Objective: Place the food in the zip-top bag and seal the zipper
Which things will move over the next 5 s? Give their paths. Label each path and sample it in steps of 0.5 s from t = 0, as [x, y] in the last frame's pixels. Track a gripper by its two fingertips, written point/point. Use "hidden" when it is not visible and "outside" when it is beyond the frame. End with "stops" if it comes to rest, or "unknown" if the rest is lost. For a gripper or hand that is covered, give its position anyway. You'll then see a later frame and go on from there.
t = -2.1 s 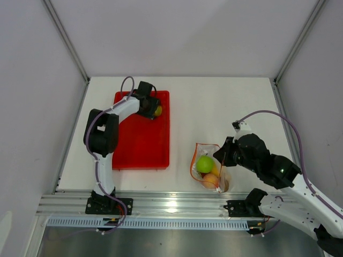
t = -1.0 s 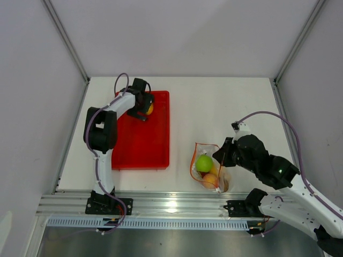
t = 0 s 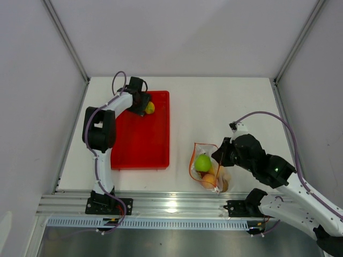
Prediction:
yellow-green mango: [150, 108] [149, 115] [168, 126] [192, 154] [199, 162] [204, 163] [208, 166] [208, 167] [206, 166] [194, 167] [196, 171]
clear zip-top bag with orange zipper: [209, 168] [209, 168] [209, 168] [209, 168] [210, 168] [211, 168] [211, 168] [211, 168] [209, 168] [197, 167] [199, 171]
green apple: [203, 163] [203, 163] [202, 162] [203, 163] [205, 163] [207, 163] [207, 162] [206, 162] [204, 162] [191, 158] [188, 159]
peach: [209, 181] [208, 181] [208, 181] [208, 181] [209, 180] [210, 180] [212, 179] [212, 179] [210, 179] [200, 181] [201, 183]
orange fruit: [215, 171] [215, 171] [215, 171] [216, 171] [218, 171] [220, 171] [221, 171] [221, 171] [219, 171] [203, 168] [204, 171]
brown kiwi: [223, 185] [223, 185] [223, 185] [223, 185] [223, 186] [223, 186] [223, 186] [224, 186] [222, 185] [207, 177] [212, 183]
robot's left gripper: [146, 113]/[150, 102] [146, 119]/[151, 109] [166, 128]/[173, 123] [187, 157]/[193, 158] [196, 166]/[203, 168] [196, 166]/[207, 166] [189, 162]/[205, 165] [181, 158]/[196, 161] [198, 162]/[198, 162] [186, 162]/[186, 162] [189, 164]/[189, 164]
robot's right gripper: [212, 155]/[212, 155] [212, 154]/[212, 154] [211, 154]/[211, 154] [212, 155]/[212, 155] [214, 155]/[214, 155] [214, 154]/[214, 154] [214, 153]/[214, 153] [214, 155]/[214, 155] [212, 155]/[212, 155] [203, 151]/[203, 151] [208, 160]/[219, 154]

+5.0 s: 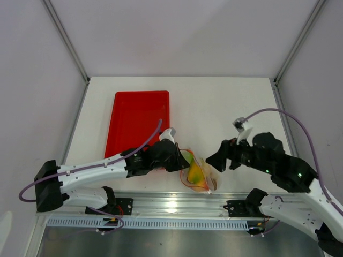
yellow-green mango: [195, 172] [200, 166] [203, 162] [205, 161] [207, 166] [208, 172] [207, 175] [207, 175] [202, 176] [194, 176] [193, 177]
clear zip-top bag with orange zipper: [199, 171] [198, 166] [199, 162] [202, 161] [205, 167] [208, 174] [208, 178] [208, 179] [204, 180] [198, 181] [198, 181]
green apple: [187, 159] [192, 158] [192, 157] [192, 160] [194, 165] [196, 173] [197, 179] [196, 181] [191, 181] [186, 183] [186, 185]
peach: [201, 183] [202, 180] [205, 177] [209, 176] [211, 182] [213, 189] [214, 192] [214, 191] [211, 188] [207, 185] [207, 186]
orange fruit: [204, 171] [203, 171] [205, 168] [209, 168] [211, 174] [214, 180] [215, 183] [215, 183] [212, 182] [206, 181] [205, 182]
brown kiwi: [212, 184] [209, 181] [212, 178] [217, 179] [221, 187] [227, 194] [228, 195] [227, 195] [224, 190] [220, 187] [221, 187]
red grapes: hidden hidden [194, 172] [196, 176] [199, 183] [201, 190] [201, 193] [200, 193] [199, 192] [196, 192] [196, 193]
robot's left gripper: [189, 165]/[189, 165] [188, 158]/[188, 158] [188, 155]/[188, 155] [189, 154]/[190, 153] [191, 139]/[200, 159] [211, 156]/[205, 183] [225, 168]/[213, 191] [222, 169]/[217, 184] [211, 173]/[211, 173] [203, 172]/[203, 172] [203, 171]/[203, 174]
robot's right gripper: [206, 159]/[218, 153] [209, 180]/[218, 173] [214, 181]/[223, 175] [222, 168]/[222, 168] [216, 174]/[216, 174] [218, 179]/[218, 179] [217, 179]/[217, 179] [217, 179]/[217, 179] [214, 176]/[220, 169] [208, 174]/[213, 169] [205, 170]/[205, 170]

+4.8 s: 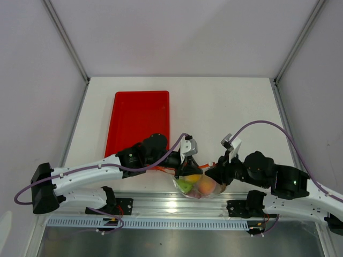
yellow-green mango: [193, 176] [194, 177] [193, 180] [193, 181] [193, 181] [193, 180] [195, 177] [202, 174] [203, 172] [208, 173] [208, 175]
clear zip-top bag with orange zipper: [197, 181] [198, 181] [197, 183] [197, 184] [197, 184] [197, 184] [199, 182] [205, 176] [209, 174] [213, 173] [212, 175]
green apple: [185, 184] [187, 185] [186, 186] [186, 187] [186, 187] [186, 186] [187, 185] [195, 181] [196, 180] [199, 180] [198, 182]
peach: [206, 186] [208, 186] [208, 188] [207, 188] [207, 188] [208, 187] [209, 186] [216, 180] [218, 178] [223, 176] [222, 177]
orange fruit: [205, 182] [206, 182] [206, 183] [205, 184] [205, 184] [206, 183] [207, 182] [213, 177] [215, 175] [219, 174] [218, 175]
brown kiwi: [220, 187] [222, 187] [221, 188] [220, 188] [220, 188] [222, 188] [223, 187] [229, 181] [230, 177] [233, 174] [230, 172]
red grapes: [195, 193] [197, 193] [198, 194] [198, 194] [198, 194] [198, 194] [199, 193] [207, 189] [209, 187] [213, 187] [213, 188]
robot's left gripper: [203, 172]/[203, 172] [202, 164]/[203, 181] [211, 163]/[211, 175] [212, 168]/[211, 172] [211, 170]/[211, 171] [210, 170]/[210, 170] [209, 168]/[209, 168] [205, 165]/[205, 165] [197, 168]/[197, 168] [190, 171]/[190, 171] [184, 175]/[184, 175]
robot's right gripper: [205, 172]/[207, 169] [206, 171]/[206, 171] [203, 175]/[203, 175] [204, 175]/[204, 175] [204, 175]/[204, 175] [204, 175]/[205, 174] [206, 170]/[206, 170] [216, 161]/[216, 161] [223, 158]/[223, 158] [231, 155]/[231, 155] [236, 155]/[236, 155]

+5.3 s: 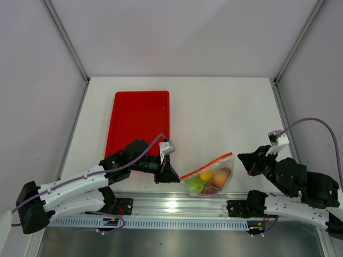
yellow-green mango: [206, 176] [204, 177] [203, 179] [203, 179] [206, 176] [210, 168] [213, 156] [219, 136] [223, 119] [219, 121] [214, 126]
clear zip-top bag with orange zipper: [209, 177] [209, 178] [207, 179] [207, 180] [208, 177] [211, 170] [214, 159] [217, 139] [219, 123] [215, 125] [209, 129]
green apple: [195, 185] [194, 185] [191, 185] [190, 185] [192, 180] [195, 171] [198, 158] [203, 137] [206, 121] [204, 122] [201, 124]
peach: [220, 179] [219, 180] [216, 180] [215, 181] [217, 179] [219, 176] [219, 170] [221, 149] [223, 132] [218, 134] [209, 140]
orange fruit: [216, 176] [216, 177] [221, 175] [221, 176] [220, 175] [218, 173] [217, 167] [217, 148] [217, 132] [215, 135] [210, 141]
brown kiwi: [226, 172] [226, 174] [224, 174] [223, 175] [225, 175] [227, 175] [228, 173] [224, 157] [222, 144] [220, 145] [216, 150]
red grapes: [211, 190] [209, 190] [206, 190] [205, 190] [205, 187] [205, 181] [205, 171] [205, 150] [205, 133] [203, 133] [199, 137]
robot's left gripper: [180, 179]/[180, 179] [181, 180]/[181, 180] [182, 178]/[182, 178] [182, 179]/[182, 179] [182, 177]/[182, 177] [178, 166]/[181, 174] [164, 153]/[173, 167] [168, 159]/[176, 171] [172, 157]/[179, 170] [172, 158]/[179, 170] [169, 159]/[176, 169]
robot's right gripper: [238, 154]/[238, 154] [205, 165]/[215, 157] [188, 176]/[194, 165] [188, 182]/[192, 174] [194, 172]/[194, 172] [201, 163]/[201, 163] [204, 142]/[204, 142] [217, 120]/[217, 120] [222, 102]/[223, 102] [222, 101]/[238, 105] [220, 102]/[239, 105]

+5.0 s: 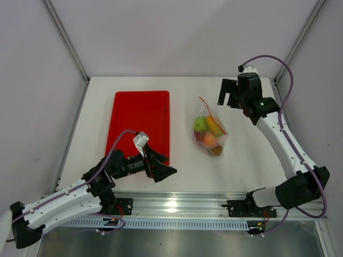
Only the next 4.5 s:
yellow-green mango: [214, 126] [212, 128] [206, 127] [209, 124] [222, 121] [235, 118] [240, 116] stops
clear zip-top bag with orange zipper: [210, 128] [208, 131] [204, 129] [206, 127] [215, 125] [224, 122] [228, 119] [228, 117] stops
green apple: [201, 124] [200, 125] [195, 124] [199, 120] [211, 116] [224, 111] [228, 109] stops
peach: [210, 140] [207, 141] [203, 140] [205, 137] [214, 132] [223, 127] [224, 121] [220, 116] stops
orange fruit: [211, 141] [209, 142] [206, 141] [207, 137] [214, 132] [220, 126] [223, 123] stops
brown kiwi: [216, 150] [215, 152] [212, 149] [211, 145] [213, 139] [215, 133] [213, 127] [209, 122] stops
red grapes: [199, 137] [198, 138] [195, 137] [197, 131] [205, 124] [212, 117] [215, 112] stops
robot's left gripper: [169, 159]/[176, 169] [168, 161]/[176, 170] [169, 162]/[176, 170] [170, 162]/[177, 170] [171, 163]/[178, 171] [171, 163]/[179, 171] [172, 163]/[180, 171] [172, 164]/[179, 172] [171, 165]/[179, 173] [173, 167]/[179, 174]
robot's right gripper: [220, 99]/[240, 101] [214, 123]/[234, 123] [202, 132]/[217, 129] [195, 118]/[195, 118] [216, 122]/[216, 122] [236, 130]/[237, 131] [238, 125]/[252, 133] [239, 124]/[255, 133] [223, 141]/[239, 148] [221, 151]/[236, 158]

